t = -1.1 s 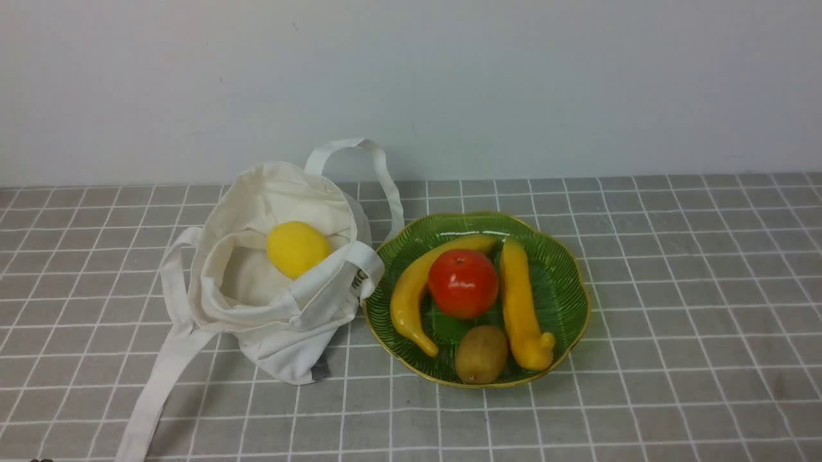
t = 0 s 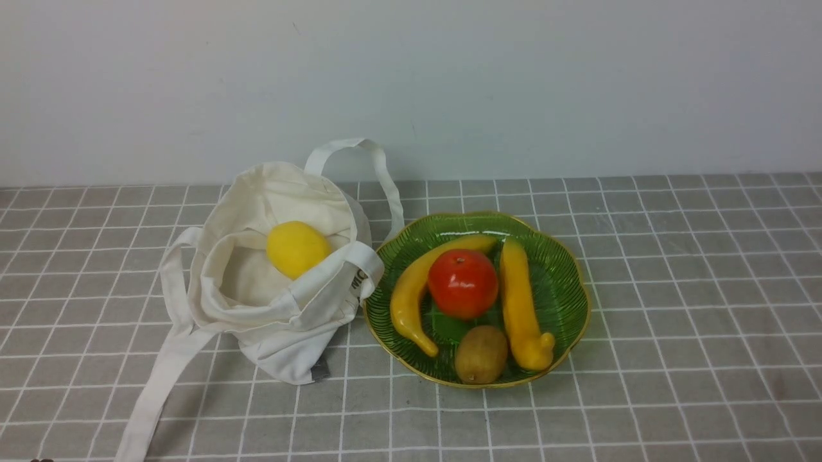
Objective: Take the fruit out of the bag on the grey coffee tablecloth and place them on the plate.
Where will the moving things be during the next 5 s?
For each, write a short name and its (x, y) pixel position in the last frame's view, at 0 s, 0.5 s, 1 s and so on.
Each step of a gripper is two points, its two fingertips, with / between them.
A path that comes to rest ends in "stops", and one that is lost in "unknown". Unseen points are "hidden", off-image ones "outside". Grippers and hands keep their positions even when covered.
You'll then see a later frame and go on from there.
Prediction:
yellow lemon: (299, 250) (299, 250) (299, 250) (299, 250) (299, 250) (299, 250) (299, 250) (292, 246) (271, 223) (431, 295) (449, 296)
red tomato: (462, 284) (462, 284) (462, 284) (462, 284) (462, 284) (462, 284) (462, 284) (462, 284) (462, 284) (464, 281) (478, 265)
robot's left gripper: outside outside (103, 419)/(103, 419) (176, 430)/(176, 430) (232, 271)/(232, 271) (257, 243)/(286, 238) (272, 261)/(321, 237) (270, 260)/(314, 244) (228, 207)/(284, 202) (413, 278)/(465, 294) (424, 267)/(484, 285)

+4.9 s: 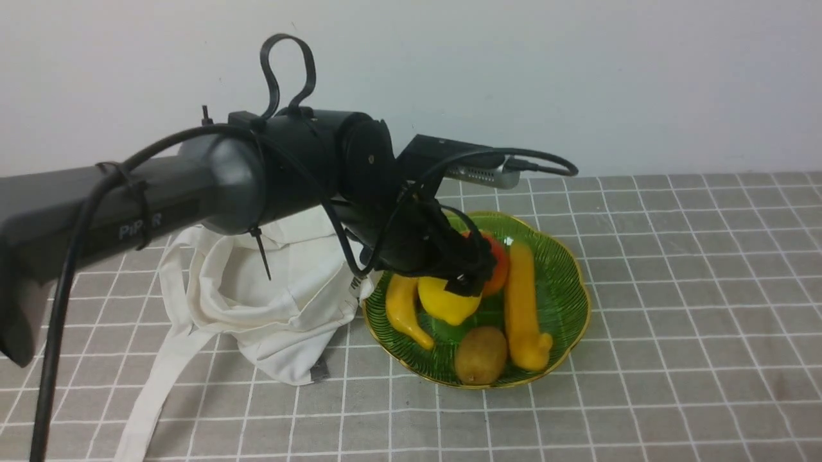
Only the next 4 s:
red tomato: (475, 266) (497, 263) stops
robot's left gripper: (424, 272)/(481, 289) (416, 213)/(467, 234) (332, 174)/(332, 174) (203, 346)/(203, 346) (121, 427)/(121, 427) outside (61, 451)/(61, 451) outside outside

